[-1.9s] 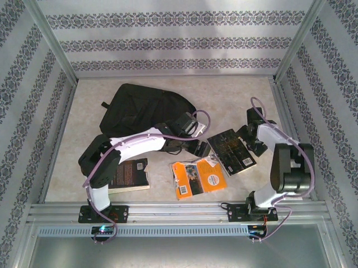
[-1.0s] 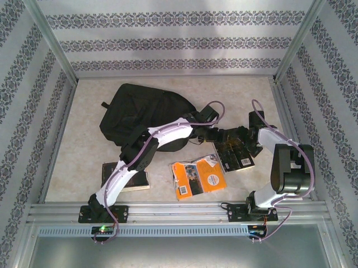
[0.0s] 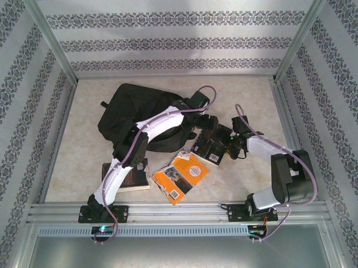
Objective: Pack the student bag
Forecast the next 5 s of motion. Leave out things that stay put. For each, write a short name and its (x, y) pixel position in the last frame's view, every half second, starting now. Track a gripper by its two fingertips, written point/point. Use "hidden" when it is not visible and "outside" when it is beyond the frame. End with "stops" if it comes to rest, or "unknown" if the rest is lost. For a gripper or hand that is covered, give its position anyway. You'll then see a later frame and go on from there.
black book with gold lettering: (213, 143) (213, 143) (212, 142) (212, 139) (213, 137) (218, 134) (226, 130) (224, 123) (201, 118) (188, 118) (188, 119)
orange paperback book: (180, 176) (180, 176) (180, 176) (180, 176) (180, 176) (181, 176) (182, 175) (188, 166) stops
robot's left gripper: (199, 125)/(214, 126) (199, 133)/(211, 134) (202, 135)/(209, 135) (199, 132)/(205, 132) (201, 133)/(207, 133) (192, 137)/(198, 138) (191, 157)/(195, 159) (188, 140)/(196, 142) (174, 112)/(186, 115) (174, 116)/(177, 119) (177, 113)/(175, 115)
robot's right gripper: (213, 139)/(226, 152) (221, 138)/(231, 148) (222, 138)/(229, 147) (220, 127)/(225, 135) (213, 135)/(215, 139) (222, 135)/(224, 136) (228, 127)/(230, 128) (227, 121)/(229, 122) (197, 114)/(198, 114) (187, 118)/(188, 117) (189, 119)/(190, 119)

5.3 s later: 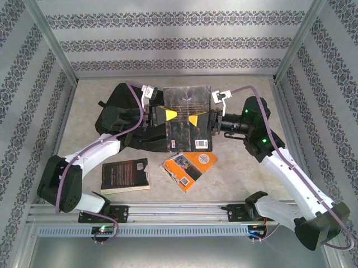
black book with gold lettering: (188, 119) (182, 106) (176, 98) (171, 90) (192, 102) (220, 118) (224, 123) (212, 120) (200, 117) (185, 117) (169, 115)
robot's left gripper: (177, 113)/(176, 114) (172, 103)/(172, 104) (159, 90)/(158, 90) (159, 91)/(158, 91) (162, 101)/(168, 100) (175, 119)/(188, 127) (176, 122)/(188, 131) (179, 124)/(179, 124) (159, 101)/(159, 101) (151, 99)/(152, 99) (152, 99)/(153, 99)
robot's right gripper: (189, 118)/(190, 117) (191, 111)/(196, 109) (184, 102)/(184, 105) (184, 99)/(184, 100) (206, 104)/(208, 105) (233, 125)/(235, 126) (234, 129)/(236, 131) (233, 129)/(234, 130) (213, 121)/(214, 122) (193, 120)/(194, 122) (177, 110)/(178, 112)

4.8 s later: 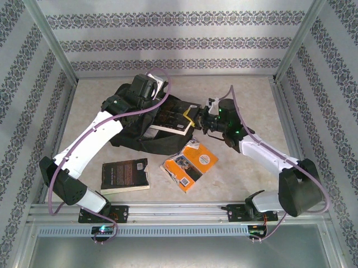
black backpack: (148, 119) (137, 115) (140, 116) (143, 117) (145, 117) (145, 116) (145, 114) (145, 117) stops
black book with gold lettering: (176, 116) (159, 112) (158, 113) (158, 115) (158, 115) (151, 113) (141, 113) hidden hidden hidden hidden
robot's left gripper: (152, 99)/(153, 99) (150, 95)/(150, 95) (150, 91)/(151, 92) (150, 91)/(150, 91) (150, 91)/(150, 91) (153, 91)/(153, 91) (156, 90)/(156, 90) (166, 101)/(169, 102) (171, 135)/(182, 140) (163, 154)/(175, 158) (170, 159)/(180, 163)
robot's right gripper: (184, 115)/(185, 116) (168, 111)/(169, 112) (164, 111)/(165, 112) (167, 117)/(168, 119) (168, 115)/(169, 117) (156, 109)/(156, 111) (140, 105)/(146, 112) (175, 109)/(183, 113) (203, 141)/(213, 144) (202, 159)/(212, 161) (208, 161)/(218, 164)

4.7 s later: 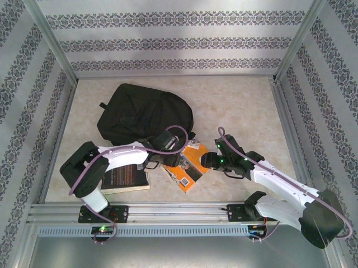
orange paperback book: (189, 165) (196, 167) (201, 168) (204, 165) (208, 161) (209, 161) (209, 160) (209, 158) (210, 154) (211, 147) (198, 134)
robot's left gripper: (166, 156)/(177, 161) (175, 162)/(186, 166) (183, 164)/(193, 167) (187, 164)/(196, 168) (188, 164)/(198, 169) (192, 159)/(199, 161) (193, 158)/(199, 160) (193, 158)/(198, 159) (194, 158)/(198, 159) (187, 143)/(198, 146) (173, 127)/(184, 130)
robot's right gripper: (203, 162)/(213, 164) (212, 161)/(222, 166) (214, 166)/(223, 173) (215, 162)/(222, 170) (219, 145)/(226, 152) (219, 153)/(227, 157) (219, 157)/(228, 162) (218, 151)/(226, 156) (212, 156)/(218, 160) (215, 146)/(216, 146) (202, 134)/(202, 134)

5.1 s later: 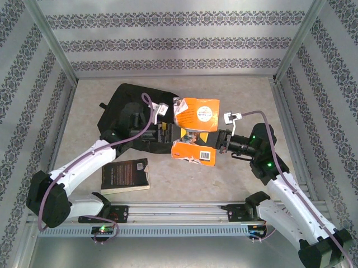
orange paperback book: (195, 131) (193, 130) (189, 124) (182, 102) (181, 98) (194, 103) (228, 124) (230, 131) (225, 132) (217, 130) (206, 121)
robot's left gripper: (176, 129)/(185, 132) (185, 125)/(184, 126) (182, 119)/(182, 119) (172, 100)/(172, 100) (171, 96)/(170, 96) (173, 102)/(174, 100) (184, 111)/(197, 115) (181, 118)/(194, 124) (181, 123)/(184, 124) (178, 117)/(178, 117) (173, 108)/(174, 108)
robot's right gripper: (201, 135)/(201, 135) (199, 136)/(199, 136) (200, 131)/(202, 129) (198, 124)/(200, 125) (190, 110)/(190, 112) (197, 113)/(198, 113) (229, 131)/(231, 131) (233, 138)/(234, 138) (231, 138)/(233, 138) (221, 137)/(222, 137) (210, 127)/(211, 128)

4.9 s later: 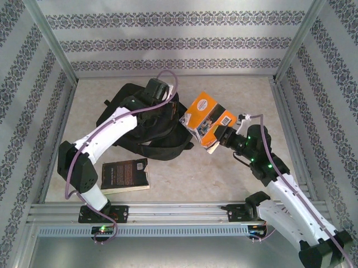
black backpack: (147, 123) (147, 123) (147, 123) (148, 123) (149, 123) (147, 122) (147, 121) (148, 119) (150, 118) (151, 115) (151, 112)
orange paperback book: (208, 122) (202, 120) (196, 119) (190, 117) (191, 124) (182, 126) (168, 117) (162, 115) (155, 112) hidden hidden
robot's left gripper: (173, 109)/(173, 109) (168, 107)/(180, 110) (156, 105)/(171, 109) (162, 111)/(163, 111) (155, 99)/(155, 99) (152, 98)/(153, 98) (153, 93)/(154, 93) (157, 94)/(158, 94) (160, 90)/(161, 90) (156, 84)/(157, 84) (159, 96)/(172, 97)
robot's right gripper: (214, 128)/(215, 129) (201, 117)/(201, 118) (198, 117)/(198, 117) (196, 121)/(196, 122) (199, 132)/(200, 133) (190, 130)/(190, 131) (170, 118)/(170, 119) (147, 112)/(148, 113) (156, 113)/(162, 119) (176, 116)/(183, 120) (198, 117)/(208, 120)

